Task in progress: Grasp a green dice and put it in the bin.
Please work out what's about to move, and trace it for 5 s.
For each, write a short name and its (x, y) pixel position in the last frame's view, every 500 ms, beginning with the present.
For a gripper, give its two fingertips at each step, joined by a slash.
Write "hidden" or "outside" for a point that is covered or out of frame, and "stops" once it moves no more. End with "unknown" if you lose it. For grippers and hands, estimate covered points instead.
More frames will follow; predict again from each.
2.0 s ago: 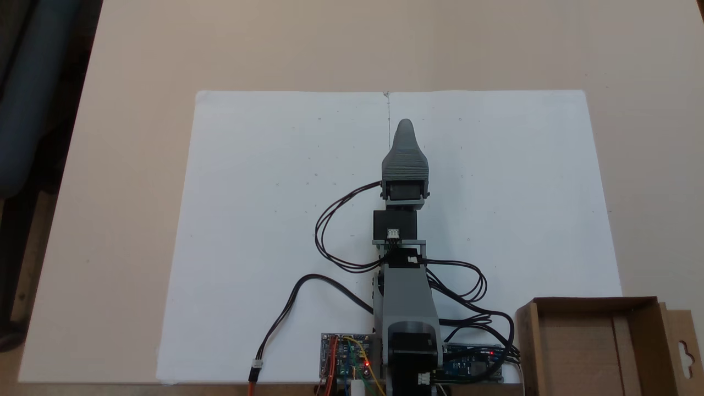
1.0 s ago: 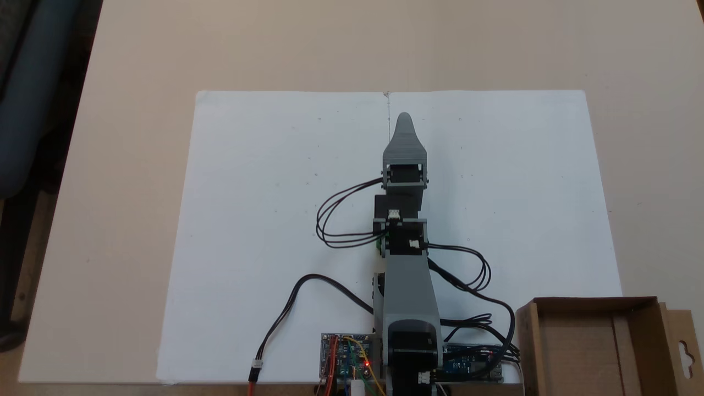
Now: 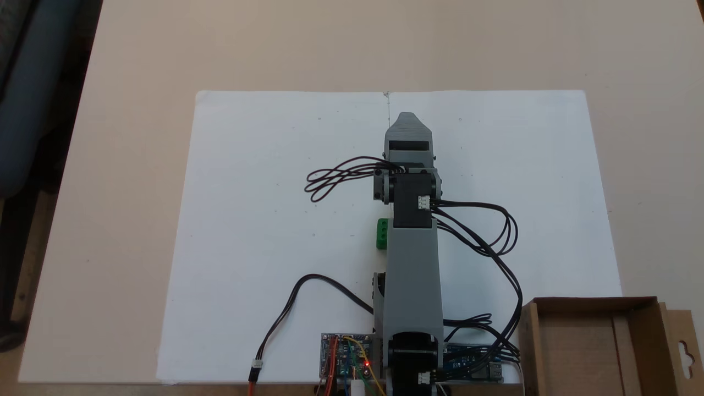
gripper: (403, 91)/(400, 135) (405, 107)/(400, 152) (403, 140)/(399, 184) (399, 163)/(396, 206) (388, 181)/(389, 222) (390, 183)/(388, 223) (393, 182)/(387, 221) (389, 178)/(384, 217) (387, 185)/(383, 222) (385, 182)/(381, 218) (386, 189)/(381, 224)

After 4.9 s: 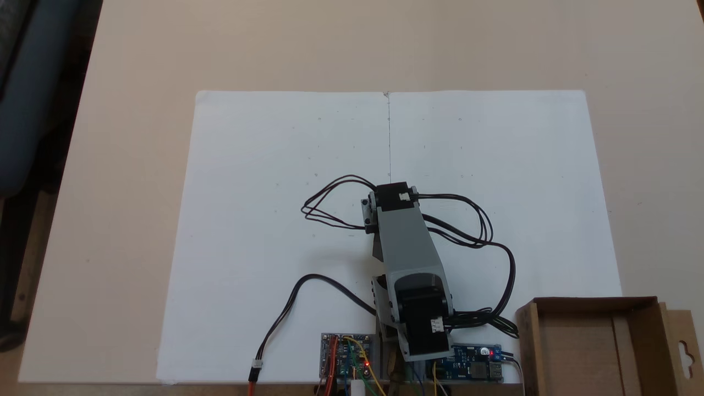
gripper: (386, 189)/(382, 224) (385, 192)/(381, 222) (385, 198)/(381, 223) (389, 197)/(385, 222) (387, 200)/(384, 218) (425, 96)/(420, 117) (609, 166)/(590, 183) (667, 325)/(640, 330) (697, 316)/(648, 327) (608, 53)/(578, 93) (426, 8)/(422, 55)

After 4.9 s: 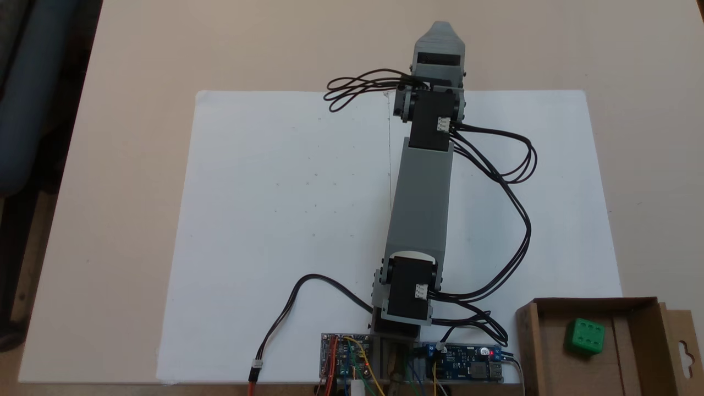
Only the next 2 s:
gripper: outside/(432, 45) (423, 14)/(419, 57) (408, 88)/(405, 121) (395, 103)/(395, 129) (396, 123)/(395, 139)

